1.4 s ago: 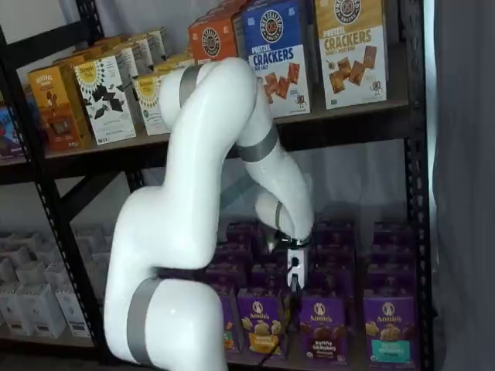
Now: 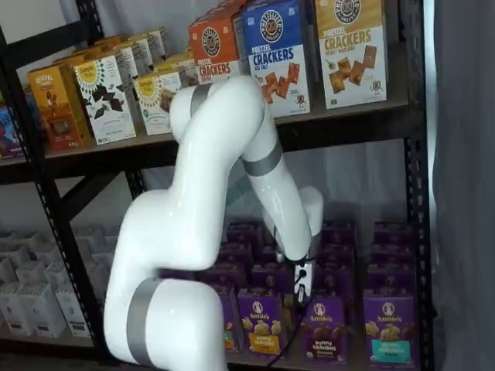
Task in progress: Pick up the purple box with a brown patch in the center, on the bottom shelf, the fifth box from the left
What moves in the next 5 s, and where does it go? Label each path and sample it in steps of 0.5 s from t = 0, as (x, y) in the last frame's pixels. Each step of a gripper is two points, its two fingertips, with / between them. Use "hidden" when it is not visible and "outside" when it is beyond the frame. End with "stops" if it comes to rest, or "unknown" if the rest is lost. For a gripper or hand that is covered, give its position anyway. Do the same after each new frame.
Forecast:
gripper: (300, 312)/(304, 283) (303, 312)/(307, 284) (306, 315)/(309, 288) (307, 316)/(310, 289) (309, 320)/(312, 293) (311, 319)/(313, 297) (311, 318)/(313, 298) (312, 316)/(313, 299) (311, 315)/(313, 302) stops

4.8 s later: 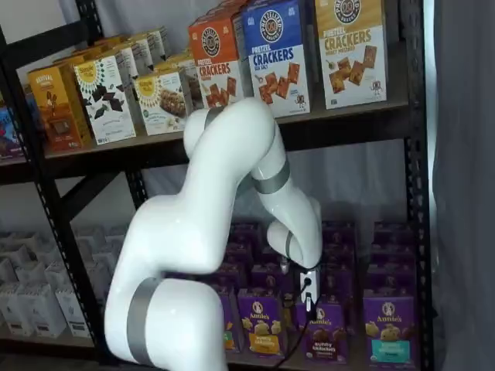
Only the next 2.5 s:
purple box with brown patch: (323, 331) (322, 331) (318, 332) (309, 333) (298, 326) (296, 326)
gripper: (311, 315)/(312, 303) (311, 314)/(312, 303) (310, 315)/(311, 304) (298, 314)/(299, 304) (286, 308)/(288, 296) (284, 304)/(286, 293)

